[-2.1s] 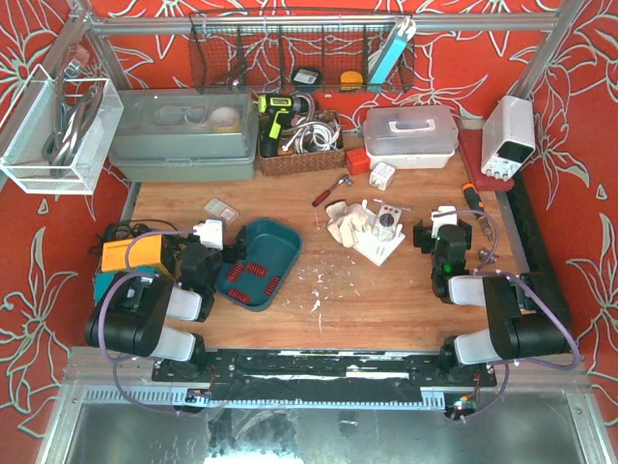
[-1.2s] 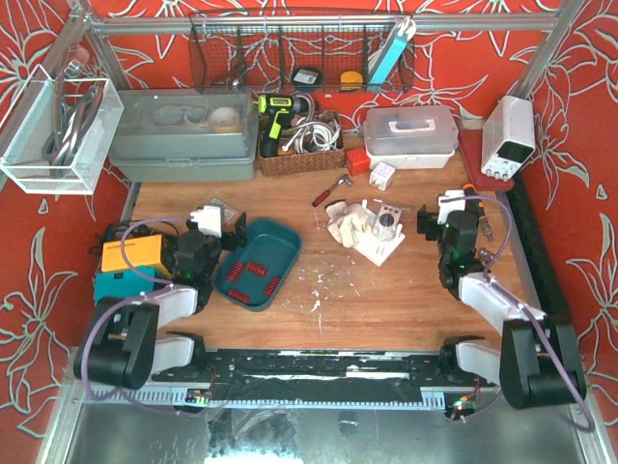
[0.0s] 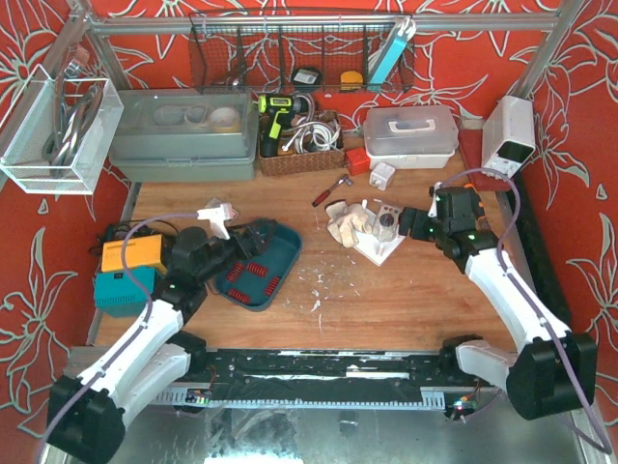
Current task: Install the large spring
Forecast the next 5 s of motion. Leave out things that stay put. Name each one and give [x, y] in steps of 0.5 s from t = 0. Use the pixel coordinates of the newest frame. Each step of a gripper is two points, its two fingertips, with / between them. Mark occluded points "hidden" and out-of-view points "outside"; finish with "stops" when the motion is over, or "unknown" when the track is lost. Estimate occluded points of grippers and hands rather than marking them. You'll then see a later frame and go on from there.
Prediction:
clear bag with metal part: [387, 221] [387, 221] [387, 221] [387, 221] [391, 216] [411, 202] [430, 207] [439, 207] stops
robot's left gripper: [254, 225]/[275, 223] [284, 244]/[311, 253] [280, 251]/[309, 268] [276, 247]/[305, 263] [272, 245]/[302, 259] [271, 245]/[302, 259] [283, 251]/[310, 269] [285, 253]/[312, 272] [287, 255]/[313, 275] [278, 248]/[306, 266] [275, 247]/[304, 264]
robot's right gripper: [400, 217]/[435, 223] [384, 207]/[418, 210] [376, 213]/[408, 216] [375, 216]/[400, 219] [378, 208]/[399, 212] [411, 191]/[432, 194] [421, 201]/[442, 201] [429, 197]/[458, 195] [405, 196]/[435, 197] [359, 220]/[376, 215] [357, 228]/[369, 224]

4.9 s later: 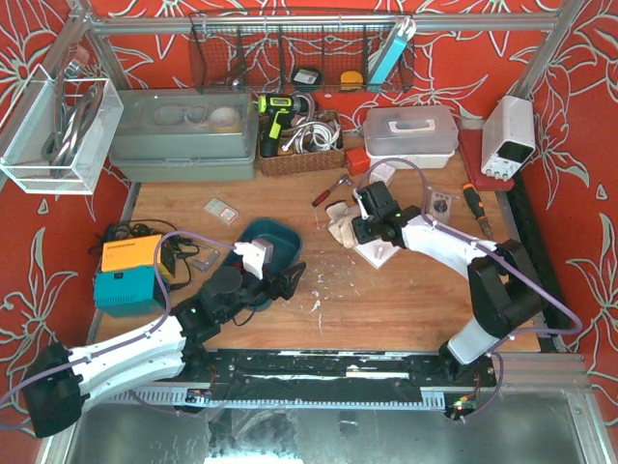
white work glove: [349, 222] [349, 222] [349, 222] [353, 218] [374, 194] [409, 189] [411, 191] [406, 198] [403, 208] stops
robot's left gripper: [275, 247]/[304, 264] [275, 247]/[304, 264] [275, 248]/[304, 265] [275, 248]/[304, 265] [275, 248]/[304, 265] [275, 249]/[304, 265] [276, 251]/[305, 267] [273, 249]/[303, 265] [262, 247]/[294, 258] [250, 253]/[274, 243] [248, 269]/[260, 258]
robot's right gripper: [358, 227]/[370, 223] [358, 234]/[369, 230] [362, 231]/[364, 230] [363, 215]/[365, 214] [387, 184]/[389, 183] [420, 180]/[422, 180] [424, 181]/[428, 182] [421, 188]/[447, 194] [403, 196]/[440, 202] [390, 226]/[427, 226] [388, 225]/[424, 225]

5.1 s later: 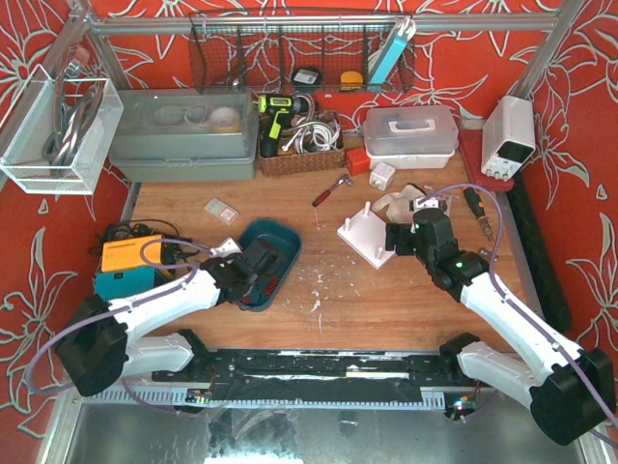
red coil spring: hidden hidden hidden hidden [266, 238] [290, 257] [292, 264] [295, 266] [298, 269] [300, 268] hidden
robot's left gripper: [249, 274]/[260, 262] [253, 279]/[265, 267] [252, 275]/[263, 265] [254, 270]/[263, 263] [265, 239]/[274, 237] [291, 259]/[299, 266] [291, 263]/[299, 272] [293, 265]/[300, 274] [295, 267]/[302, 277] [282, 253]/[304, 278] [276, 252]/[304, 278]
robot's right gripper: [387, 226]/[423, 225] [387, 226]/[423, 225] [386, 226]/[422, 225] [386, 226]/[422, 225] [380, 228]/[414, 225] [339, 243]/[361, 236] [297, 267]/[316, 254] [288, 276]/[305, 262] [288, 271]/[296, 265] [303, 256]/[312, 250] [370, 211]/[381, 209]

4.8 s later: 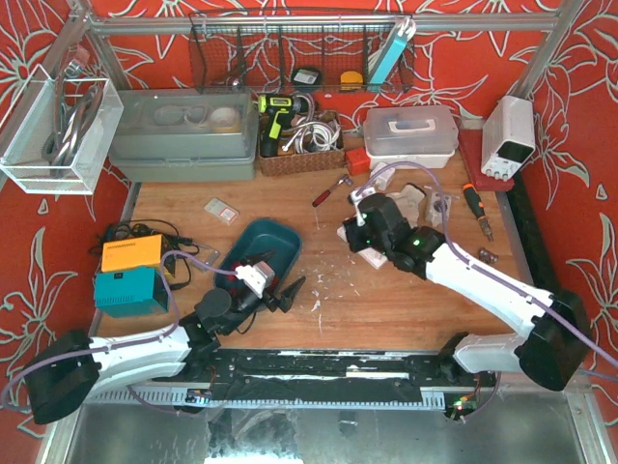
robot's left gripper: [276, 251]/[304, 278] [275, 252]/[304, 278] [275, 252]/[304, 279] [276, 253]/[304, 279] [276, 253]/[304, 279] [276, 253]/[304, 279] [276, 253]/[304, 279] [276, 254]/[304, 280] [262, 241]/[296, 257] [242, 247]/[279, 244] [232, 264]/[263, 257]
robot's right gripper: [345, 223]/[356, 219] [374, 205]/[385, 204] [364, 192]/[375, 191] [363, 192]/[373, 191] [362, 192]/[372, 191] [363, 194]/[373, 192] [363, 197]/[373, 196] [360, 206]/[374, 204] [359, 200]/[389, 196] [359, 236]/[392, 228] [367, 232]/[401, 227]

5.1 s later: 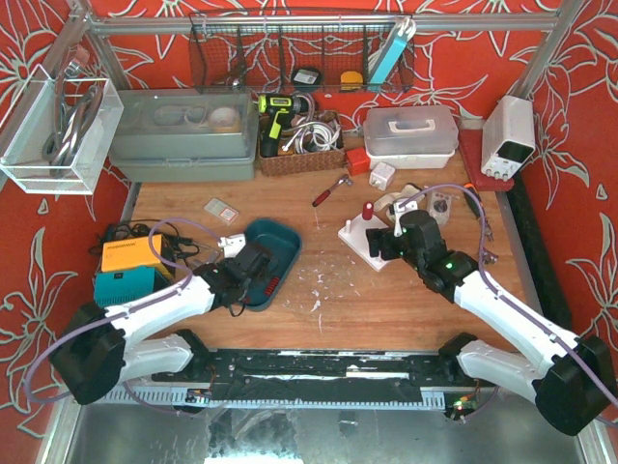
robot's left gripper: [230, 271]/[261, 264] [229, 273]/[259, 266] [238, 277]/[260, 271] [245, 275]/[255, 273] [271, 251]/[280, 251] [294, 264]/[301, 271] [296, 267]/[302, 276] [296, 268]/[303, 277] [291, 261]/[305, 280] [283, 254]/[308, 283] [283, 251]/[309, 278]
robot's right gripper: [368, 231]/[402, 225] [368, 230]/[402, 225] [368, 230]/[402, 225] [368, 230]/[402, 225] [366, 231]/[400, 226] [328, 249]/[351, 238] [299, 268]/[315, 258] [293, 271]/[302, 264] [292, 268]/[298, 263] [329, 237]/[339, 232] [389, 220]/[400, 218]

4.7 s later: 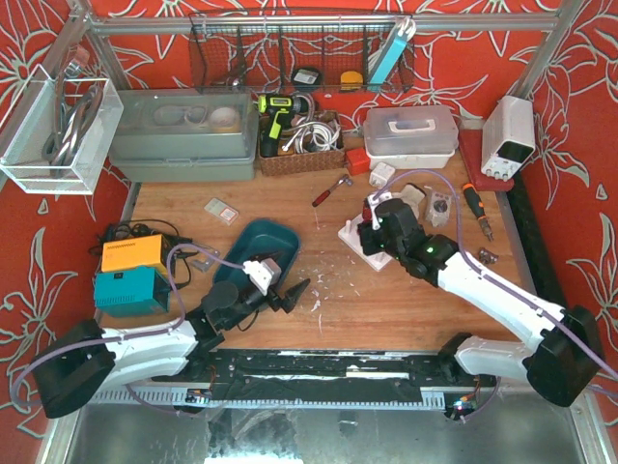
robot's left gripper: [283, 252]/[309, 280] [282, 252]/[309, 278] [282, 252]/[309, 279] [282, 251]/[308, 278] [282, 251]/[308, 277] [263, 240]/[297, 251] [249, 249]/[270, 245] [262, 264]/[274, 262] [262, 278]/[275, 277] stops
robot's right gripper: [360, 226]/[371, 223] [392, 225]/[404, 224] [399, 222]/[410, 221] [398, 225]/[409, 225] [394, 230]/[411, 230] [380, 223]/[412, 221] [372, 233]/[405, 230] [366, 225]/[398, 223] stops

